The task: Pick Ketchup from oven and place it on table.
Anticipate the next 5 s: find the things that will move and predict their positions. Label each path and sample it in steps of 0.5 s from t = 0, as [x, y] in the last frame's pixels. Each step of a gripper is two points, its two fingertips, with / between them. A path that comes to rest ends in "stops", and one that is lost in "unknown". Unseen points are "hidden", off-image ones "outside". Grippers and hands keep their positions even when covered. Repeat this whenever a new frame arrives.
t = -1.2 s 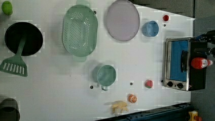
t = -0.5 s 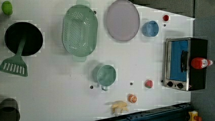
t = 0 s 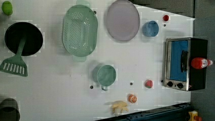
red ketchup bottle: [201, 63] [201, 63] [201, 65] [205, 62] [210, 60] [213, 58] [196, 55] [179, 52] [160, 58] [147, 64] [142, 65]
black robot gripper: outside [213, 58]/[214, 76] [205, 58]/[204, 74] outside outside outside outside [172, 47]/[181, 59] [154, 54]/[164, 64] [143, 60]/[150, 70] [138, 61]/[145, 70]

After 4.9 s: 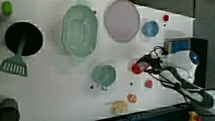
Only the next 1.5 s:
black robot gripper: [137, 63]/[144, 71] [143, 57]/[151, 68] [172, 49]/[180, 61] [206, 37]/[214, 50]

